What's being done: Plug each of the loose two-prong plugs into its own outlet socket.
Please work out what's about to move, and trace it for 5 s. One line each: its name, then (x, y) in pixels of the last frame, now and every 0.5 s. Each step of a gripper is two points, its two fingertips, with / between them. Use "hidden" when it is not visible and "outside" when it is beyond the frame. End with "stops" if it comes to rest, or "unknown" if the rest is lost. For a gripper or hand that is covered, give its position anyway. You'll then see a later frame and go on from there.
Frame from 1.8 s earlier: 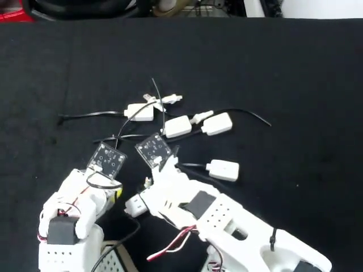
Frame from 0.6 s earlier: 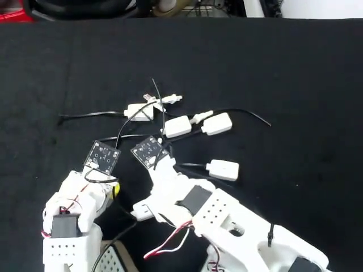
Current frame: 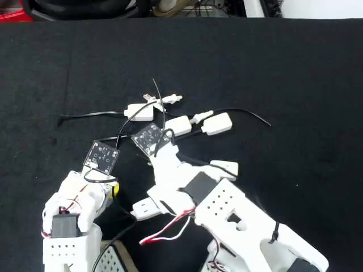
white two-prong plug with black cord: hidden hidden (201, 202) (201, 202) (200, 204) (198, 199) (188, 186) (170, 185) (152, 183) hidden hidden
left gripper: (117, 185)/(107, 181) (117, 185)/(107, 181) (117, 187)/(107, 182) (117, 187)/(107, 182) (117, 187)/(107, 182) (117, 187)/(107, 182) (121, 184)/(108, 179) (134, 173)/(113, 168) (147, 161)/(117, 156) (131, 162)/(102, 158) (110, 165)/(84, 161)
right gripper: (156, 183)/(163, 170) (175, 189)/(186, 176) (190, 198)/(205, 186) (191, 196)/(207, 189) (192, 195)/(201, 191) (190, 191)/(197, 187) (181, 181)/(188, 176) (165, 184)/(170, 179) (148, 188)/(153, 182) (150, 192)/(155, 185) (155, 196)/(160, 190)

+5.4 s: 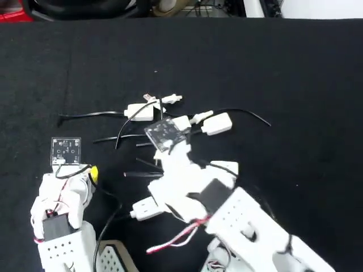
white outlet socket with black cord: (148, 208) (146, 208) (145, 209) (145, 209) (144, 201) (143, 196) (142, 194) (142, 194) (142, 194) (142, 194) (141, 200)
white two-prong plug with black cord: hidden hidden hidden (140, 211) (137, 202) hidden hidden hidden hidden hidden hidden
left gripper: (95, 167)/(71, 164) (95, 167)/(73, 164) (101, 167)/(81, 164) (103, 168)/(85, 165) stops
right gripper: (159, 199)/(164, 193) (155, 202)/(161, 196) (163, 198)/(168, 192) (146, 211)/(150, 204) (137, 206)/(141, 198) (145, 198)/(150, 191) (152, 192)/(157, 185) (151, 190)/(156, 184) (150, 191)/(155, 185) (150, 192)/(155, 185) (148, 198)/(153, 192)

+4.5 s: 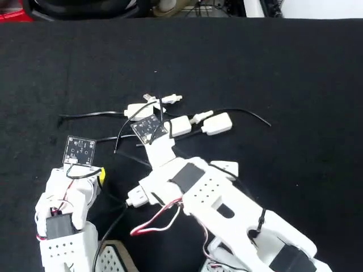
white outlet socket with black cord: (142, 194) (141, 200) (140, 205) (139, 206) (139, 206) (138, 206) hidden hidden hidden hidden hidden
left gripper: (103, 168)/(85, 165) (103, 168)/(85, 165) (103, 168)/(85, 165) (103, 168)/(85, 165) (104, 180)/(88, 174) (113, 206)/(102, 193) (142, 220)/(128, 199) (144, 220)/(129, 199) (146, 219)/(130, 198) (140, 215)/(131, 200) (140, 215)/(131, 200)
right gripper: (150, 192)/(155, 185) (148, 198)/(153, 192) (147, 203)/(153, 195) (152, 196)/(161, 184) (188, 178)/(199, 169) (237, 171)/(252, 167) (233, 174)/(249, 169) (221, 175)/(238, 168) (216, 172)/(234, 165) (219, 161)/(239, 156) (217, 165)/(237, 160)

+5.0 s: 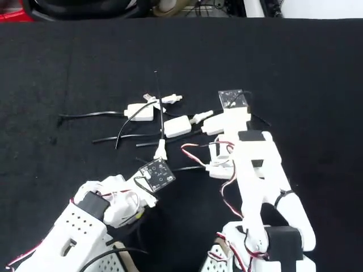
white outlet socket with black cord: (222, 169) (222, 169) (222, 174) (221, 186) (220, 193) stops
left gripper: (140, 215)/(131, 200) (117, 195)/(108, 183) (99, 180)/(89, 172) (86, 172)/(77, 168) (79, 171)/(70, 169) (88, 177)/(78, 175) (96, 180)/(86, 177) stops
right gripper: (217, 165)/(237, 160) (217, 165)/(237, 160) (215, 168)/(235, 164) (210, 177)/(229, 172) (206, 182)/(225, 177) stops

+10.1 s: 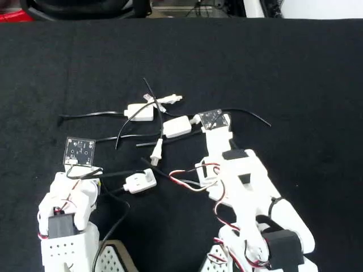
white outlet socket with black cord: (140, 182) (140, 182) (140, 182) (140, 182) (140, 182) (140, 182) (140, 182) hidden hidden (123, 155) (123, 155)
white two-prong plug with black cord: (149, 176) (149, 176) (149, 176) (149, 177) (149, 177) (150, 177) (150, 178) hidden hidden (130, 148) (129, 147)
left gripper: (98, 181)/(87, 178) (98, 181)/(87, 178) (98, 181)/(87, 178) (100, 175)/(87, 171) (101, 168)/(86, 164) (118, 180)/(105, 167) (138, 192)/(126, 173) (143, 192)/(132, 175) (142, 189)/(134, 176) (98, 154)/(88, 144) (54, 127)/(43, 122)

